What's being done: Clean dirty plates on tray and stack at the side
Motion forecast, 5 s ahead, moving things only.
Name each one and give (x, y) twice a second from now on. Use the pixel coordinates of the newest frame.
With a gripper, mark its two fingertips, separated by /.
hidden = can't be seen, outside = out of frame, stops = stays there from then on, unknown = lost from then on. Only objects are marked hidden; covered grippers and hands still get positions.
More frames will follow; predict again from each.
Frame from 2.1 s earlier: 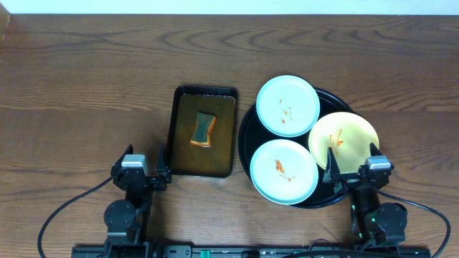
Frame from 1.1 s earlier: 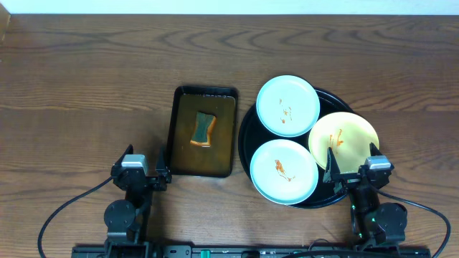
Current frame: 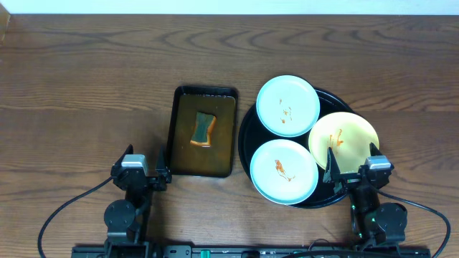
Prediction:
green and orange sponge: (203, 130) (203, 130) (203, 130) (203, 130) (203, 130) (203, 130) (203, 130) (203, 130) (204, 130) (204, 129) (206, 113)
robot's left gripper: (131, 147)/(160, 147) (135, 154)/(162, 153) (137, 141)/(165, 140) (139, 136)/(167, 134) (145, 112)/(172, 110) (183, 116)/(206, 117) (189, 119)/(210, 121) (192, 125)/(209, 126) (199, 127)/(207, 128) (202, 129)/(203, 129) (200, 109)/(202, 109)
robot's right gripper: (330, 148)/(369, 145) (330, 151)/(367, 150) (329, 156)/(365, 160) (314, 154)/(346, 159) (313, 170)/(333, 177) (313, 179)/(321, 183) (313, 183)/(317, 185) (315, 182)/(315, 182) stops

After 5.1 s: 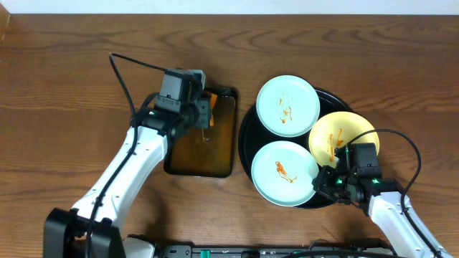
green and orange sponge: (206, 109) (205, 100) (204, 92) (204, 92) (214, 122) (225, 135) (242, 142) (263, 149) (284, 159) (294, 173) (271, 156)
robot's left gripper: (201, 105)/(202, 105) (197, 83)/(198, 83) (197, 82)/(198, 82) (197, 91)/(198, 91) (209, 123)/(210, 123) (226, 133)/(227, 133) (232, 136)/(233, 136) (236, 120)/(238, 120) (289, 160)/(290, 160) (295, 174)/(297, 174) (264, 155)/(265, 155)

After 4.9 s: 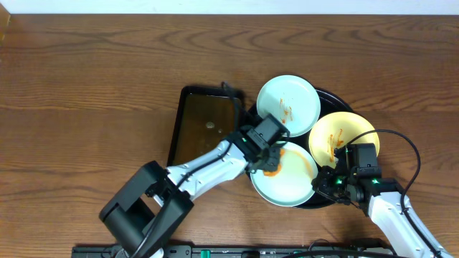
green and orange sponge: (273, 160) (248, 141) (217, 131) (212, 130) stops
pale blue plate with sauce blob: (284, 174) (284, 174) (284, 172) (287, 166) (298, 159) (304, 156) (297, 162) (300, 160) stops
robot's left gripper: (267, 157)/(268, 157) (245, 129)/(247, 130) (210, 126)/(211, 126) (207, 126)/(208, 127) stops
robot's right gripper: (313, 183)/(313, 183) (314, 183)/(314, 183) (313, 182)/(314, 182) (314, 177)/(314, 177) (336, 158)/(336, 158) (341, 161)/(341, 161) (329, 164)/(329, 164) (338, 161)/(338, 161) (336, 159)/(336, 159) stops

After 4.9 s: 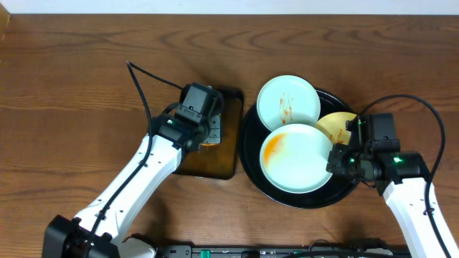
pale blue plate with sauce blob: (297, 158) (304, 157) (308, 149) (308, 142) (307, 139) (307, 138) (303, 137) (343, 131) (394, 123) (420, 131) (413, 137)
robot's right gripper: (332, 160)/(332, 160) (340, 157)/(340, 157) (350, 140)/(350, 140) (336, 131)/(336, 131) (331, 125)/(331, 125) (332, 124)/(332, 124) (329, 123)/(329, 123) (353, 120)/(353, 120) (427, 127)/(427, 127) (458, 154)/(458, 154) (405, 135)/(416, 147)

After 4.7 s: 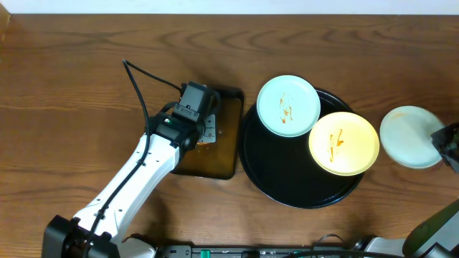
green and orange sponge: (204, 128) (204, 128) (204, 128) (204, 128) (240, 138) (283, 158) (294, 170) (281, 161) (287, 154) (286, 160) (271, 165)
yellow plate: (344, 143) (344, 143) (343, 142) (335, 142) (310, 162) (298, 172) stops
robot's left gripper: (198, 124)/(199, 125) (198, 125)/(199, 125) (198, 125)/(199, 125) (198, 125)/(199, 125) (227, 130)/(228, 130) (282, 153)/(283, 154) (299, 175)/(300, 176) (269, 158)/(270, 158) (283, 140)/(284, 141) (292, 159)/(294, 160) (265, 165)/(266, 165)
robot's right gripper: (446, 145)/(451, 152) (388, 135)/(399, 145) (372, 155)/(372, 155) (368, 155)/(368, 155) (338, 173)/(338, 173) (329, 182)/(329, 182) stops

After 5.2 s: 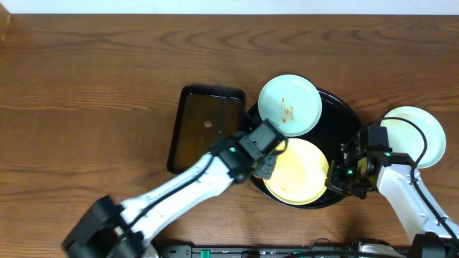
green and orange sponge: (265, 163) (230, 145) (219, 137) stops
yellow plate: (296, 171) (295, 170) (293, 167) (309, 157) (324, 148) (317, 140) (294, 131) (286, 127) (289, 129) (291, 129) (293, 129)
robot's left gripper: (260, 157)/(262, 158) (224, 140)/(225, 140) (212, 133)/(213, 133) stops
robot's right gripper: (327, 184)/(327, 184) (326, 175)/(329, 176) (322, 174)/(322, 174) (329, 158)/(329, 158) (362, 144)/(362, 144) (351, 141)/(351, 141) (322, 138)/(322, 138) (317, 132)/(317, 132) (322, 138)/(322, 138) stops

